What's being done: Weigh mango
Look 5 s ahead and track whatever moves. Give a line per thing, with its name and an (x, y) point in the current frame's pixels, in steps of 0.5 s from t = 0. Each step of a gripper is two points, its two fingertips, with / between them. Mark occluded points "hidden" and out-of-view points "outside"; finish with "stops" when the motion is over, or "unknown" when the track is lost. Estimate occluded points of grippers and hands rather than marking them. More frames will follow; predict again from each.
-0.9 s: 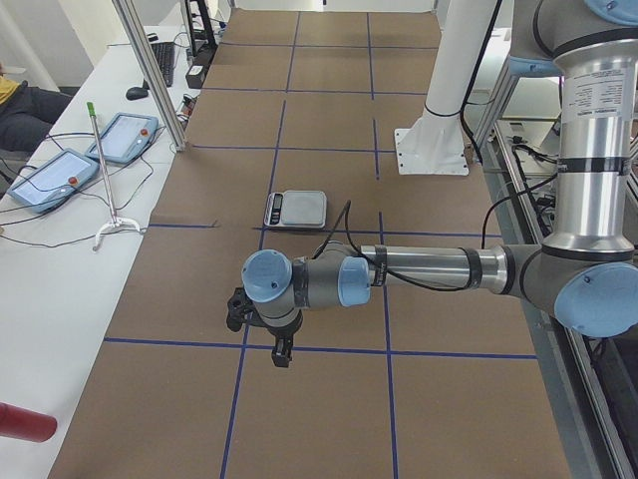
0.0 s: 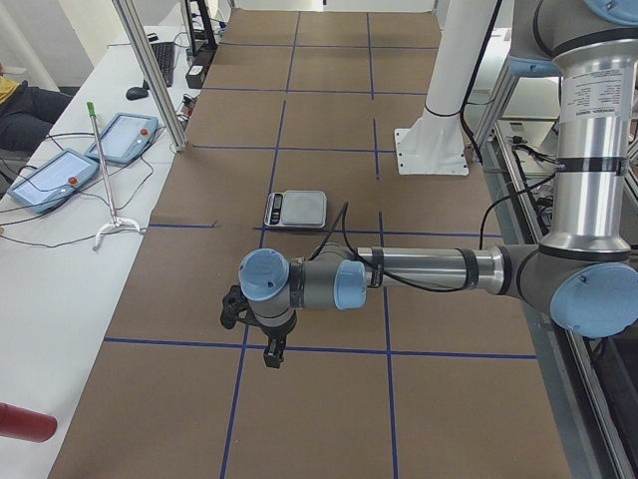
yellow mango: hidden hidden (306, 289) (304, 286) (302, 282) (305, 241) (307, 202) (304, 201) stops
black robot gripper: (272, 366)/(277, 348) (281, 342)/(285, 324) (290, 318)/(293, 300) (295, 304)/(297, 287) (299, 294)/(300, 277) (301, 251)/(302, 236) (300, 211)/(301, 197) (298, 210)/(299, 196) (295, 209)/(297, 195) (288, 227)/(291, 212) (276, 262)/(280, 247)

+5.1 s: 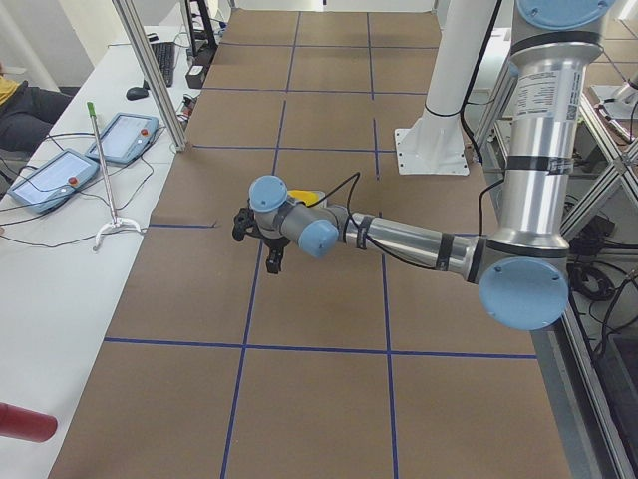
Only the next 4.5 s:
black robot gripper: (273, 272)/(277, 256) (274, 322)/(278, 304) (275, 371)/(278, 352) stops

